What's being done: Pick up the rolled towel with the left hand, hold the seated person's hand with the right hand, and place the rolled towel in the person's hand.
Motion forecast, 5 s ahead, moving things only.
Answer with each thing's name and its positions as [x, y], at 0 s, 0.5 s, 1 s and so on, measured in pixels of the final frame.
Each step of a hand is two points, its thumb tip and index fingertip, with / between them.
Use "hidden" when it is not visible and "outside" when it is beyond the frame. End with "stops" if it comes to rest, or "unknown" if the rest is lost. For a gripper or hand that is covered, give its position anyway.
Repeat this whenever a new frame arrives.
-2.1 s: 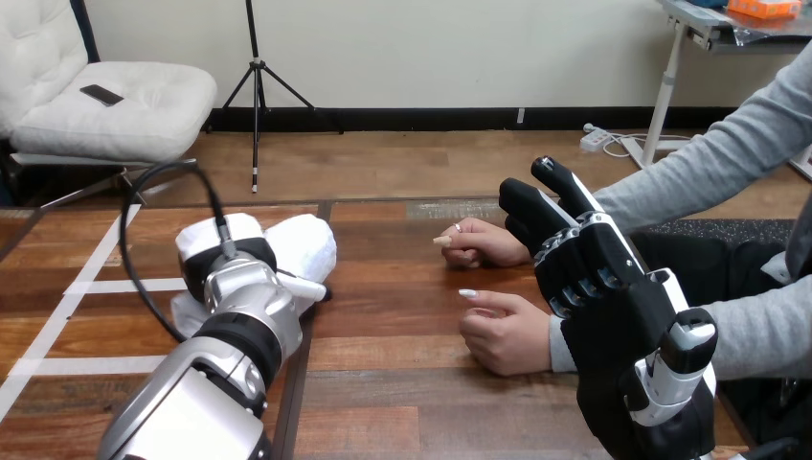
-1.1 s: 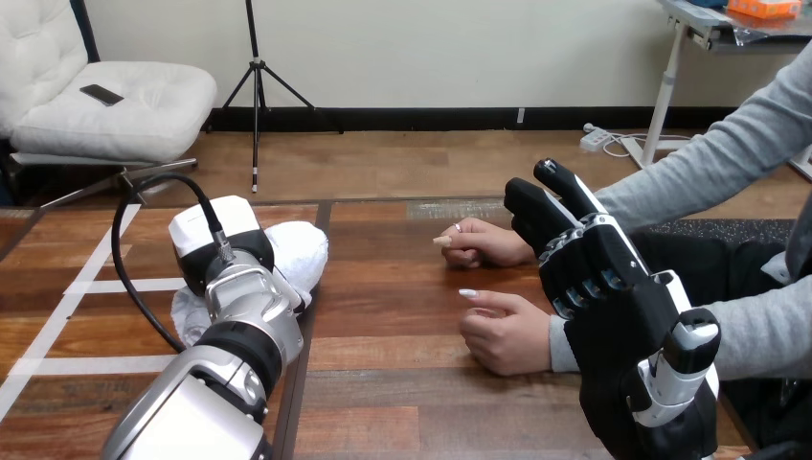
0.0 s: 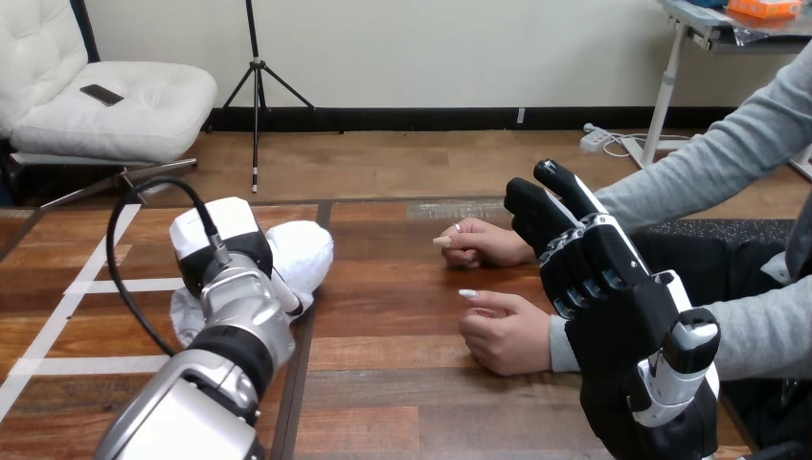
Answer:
white rolled towel: [254, 285] [276, 283] [291, 283] [297, 286] [290, 295] [281, 299] [277, 290] [284, 271] [297, 250] [304, 235] [308, 234]
left robot hand: [302, 311]/[263, 239] [317, 304]/[278, 245] [330, 301]/[290, 248] [336, 302]/[295, 249] [324, 311]/[287, 253] [311, 317]/[279, 254] [304, 314]/[283, 242] [310, 300]/[296, 222] [323, 283]/[310, 199] [331, 271]/[318, 180] [339, 268]/[316, 175]
right robot hand: [699, 316]/[540, 164] [699, 316]/[540, 164] [692, 315]/[539, 169] [678, 315]/[537, 179] [654, 320]/[529, 195] [613, 328]/[514, 222] [578, 334]/[506, 245] [561, 328]/[511, 236] [547, 317]/[519, 210] [534, 311]/[523, 196] [535, 330]/[525, 211]

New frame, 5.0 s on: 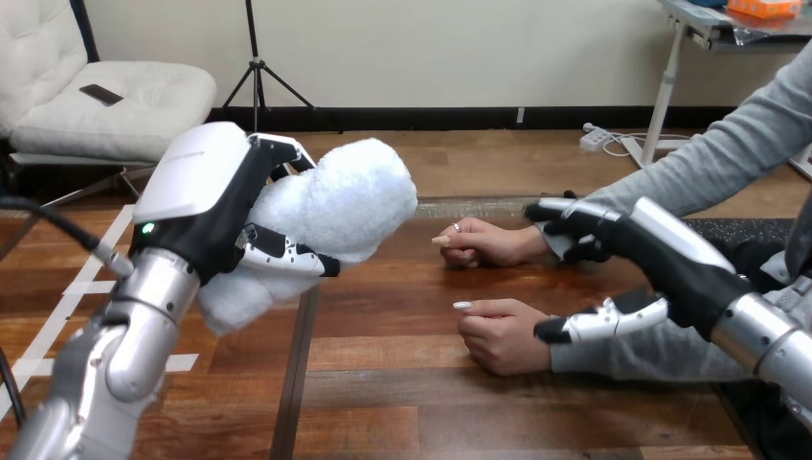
white rolled towel: [308, 234] [313, 239] [308, 250] [308, 264] [315, 277] [321, 278] [327, 279] stops
left robot hand: [339, 268]/[316, 175] [349, 271]/[317, 178] [349, 280]/[308, 188] [351, 292]/[302, 200] [359, 305]/[304, 213] [366, 305]/[308, 212] [374, 305]/[311, 211] stops
right robot hand: [535, 330]/[525, 211] [538, 352]/[521, 240] [540, 361]/[529, 258] [542, 366]/[532, 272] [546, 369]/[537, 277] [555, 374]/[542, 285] [564, 379]/[548, 293] [570, 383]/[551, 301] [576, 387]/[554, 307] stops
human hand (nearer) on the right: [454, 305]/[468, 320] [454, 305]/[468, 320] [455, 305]/[468, 320] [455, 306]/[469, 321] [457, 306]/[471, 321] [456, 306]/[470, 321] [455, 306]/[469, 321] [454, 306]/[468, 321] [451, 308]/[467, 323] [442, 315]/[461, 328] [434, 321]/[454, 333]

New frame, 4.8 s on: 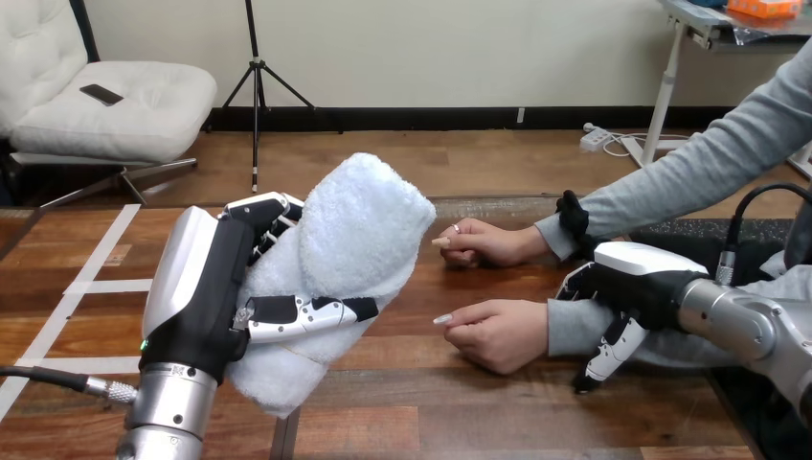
white rolled towel: [330, 282] [330, 282] [330, 282] [330, 282] [330, 282] [330, 282] [330, 282] [326, 278] [317, 266] [309, 252] [309, 232]
left robot hand: [378, 306]/[312, 215] [378, 306]/[312, 215] [378, 306]/[312, 215] [378, 306]/[312, 215] [378, 306]/[312, 215] [378, 306]/[312, 215] [378, 306]/[312, 215] [375, 300]/[307, 212] [368, 285]/[294, 205] [362, 269]/[283, 195] [360, 247]/[278, 182]
right robot hand: [576, 388]/[558, 305] [576, 388]/[558, 302] [563, 385]/[550, 300] [545, 366]/[543, 297] [528, 343]/[539, 289] [520, 326]/[537, 279] [519, 315]/[539, 270] [521, 308]/[542, 265] [523, 304]/[546, 259] stops
human hand (nearer) on the right: [435, 320]/[455, 333] [433, 323]/[453, 334] [427, 327]/[448, 337] [422, 325]/[443, 336] [421, 304]/[438, 317] [420, 276]/[435, 292] [422, 251]/[434, 269] [425, 237]/[435, 256] [429, 226]/[433, 246] [433, 213]/[435, 233] [430, 222]/[425, 243]

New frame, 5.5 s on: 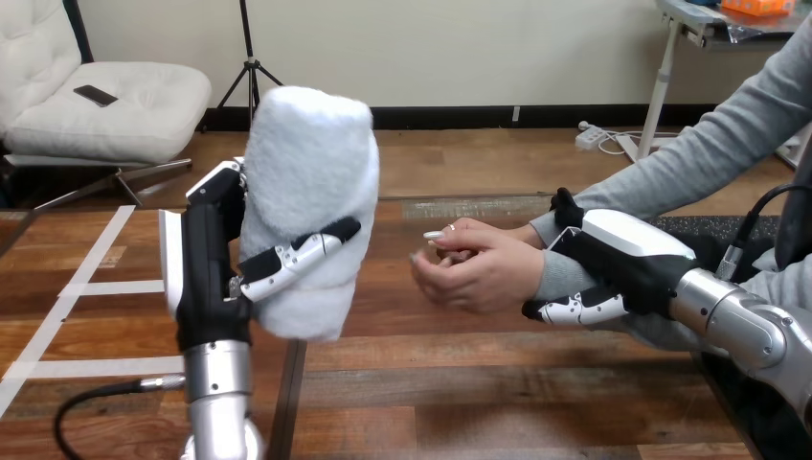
white rolled towel: [310, 212] [318, 203] [334, 194] [334, 183] [335, 172] [340, 164] [351, 159] [370, 161] [383, 168] [387, 177] [388, 182]
left robot hand: [359, 224]/[274, 169] [368, 208]/[284, 160] [382, 201]/[299, 150] [380, 185]/[299, 140] [379, 171]/[299, 131] [384, 161]/[305, 123] [394, 158]/[315, 119] [413, 162]/[335, 121] [426, 170]/[349, 129] [431, 179]/[355, 137] [431, 183]/[356, 143]
right robot hand: [523, 309]/[544, 259] [521, 314]/[543, 263] [521, 315]/[542, 264] [521, 318]/[541, 267] [520, 320]/[540, 269] [517, 318]/[539, 267] [513, 315]/[535, 265] [508, 311]/[530, 262] [501, 313]/[524, 262] [494, 316]/[518, 265] [491, 317]/[515, 266]
human hand (nearer) on the right: [425, 235]/[414, 258] [422, 239]/[396, 287] [421, 239]/[401, 299] [421, 240]/[397, 300] [420, 239]/[394, 300] [419, 233]/[390, 295] [419, 225]/[384, 282] [423, 220]/[380, 270] [426, 223]/[375, 265] stops

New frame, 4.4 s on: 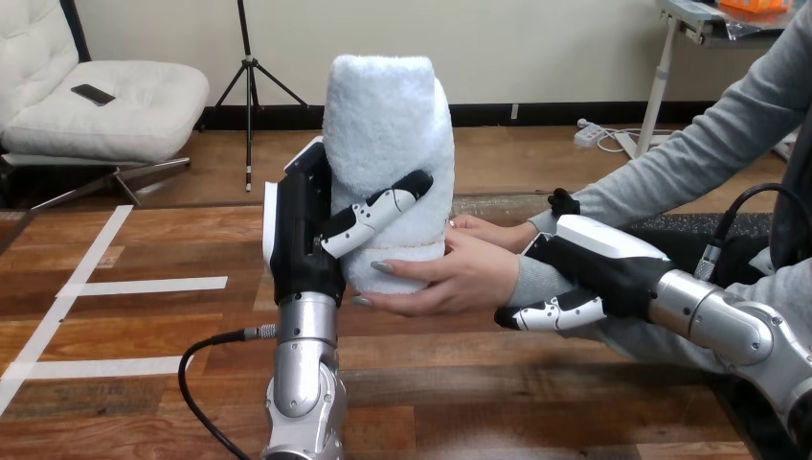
white rolled towel: [387, 175] [387, 182] [393, 184] [398, 186] [403, 189] stops
left robot hand: [431, 178]/[355, 136] [430, 183]/[355, 142] [435, 186]/[360, 145] [439, 188]/[365, 147] [443, 191]/[368, 149] [446, 194]/[371, 152] [447, 195]/[373, 154] [443, 189]/[374, 153] [439, 183]/[374, 152] [395, 169]/[365, 140] [343, 166]/[358, 132]
human hand (nearer) on the right: [428, 226]/[372, 264] [426, 230]/[368, 267] [428, 230]/[374, 260] [430, 231]/[377, 263] [432, 232]/[380, 265] [433, 233]/[382, 267] [434, 233]/[384, 269] [435, 232]/[387, 266] [436, 230]/[391, 263] [436, 233]/[392, 269] [438, 234]/[393, 269]

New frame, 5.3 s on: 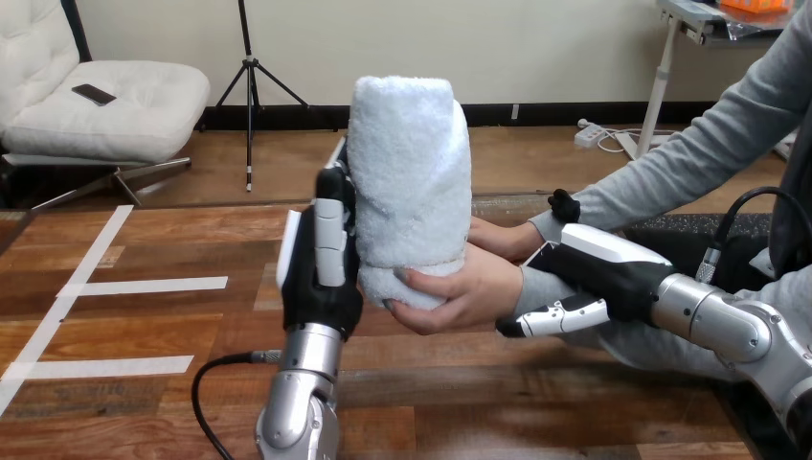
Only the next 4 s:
white rolled towel: [410, 194] [415, 187] [416, 180] [412, 185] [409, 196] [414, 202] [418, 206] [422, 211] [426, 217]
left robot hand: [330, 170]/[350, 131] [320, 161]/[348, 113] [313, 160]/[337, 111] [314, 171]/[330, 120] [305, 204]/[319, 142] [275, 241]/[301, 169] [252, 269]/[286, 188] [236, 293]/[274, 202] [221, 316]/[262, 217]
right robot hand: [496, 327]/[520, 271] [490, 322]/[512, 260] [485, 308]/[502, 248] [487, 296]/[491, 242] [494, 286]/[487, 240] [510, 273]/[499, 225] [540, 269]/[516, 207] [578, 274]/[535, 190] [616, 278]/[553, 173]
human hand (nearer) on the right: [439, 236]/[396, 272] [442, 231]/[397, 259] [442, 226]/[395, 253] [439, 228]/[393, 258] [438, 234]/[391, 267] [444, 237]/[396, 274] [449, 240]/[400, 279] [454, 243]/[404, 285] [459, 246]/[407, 291]

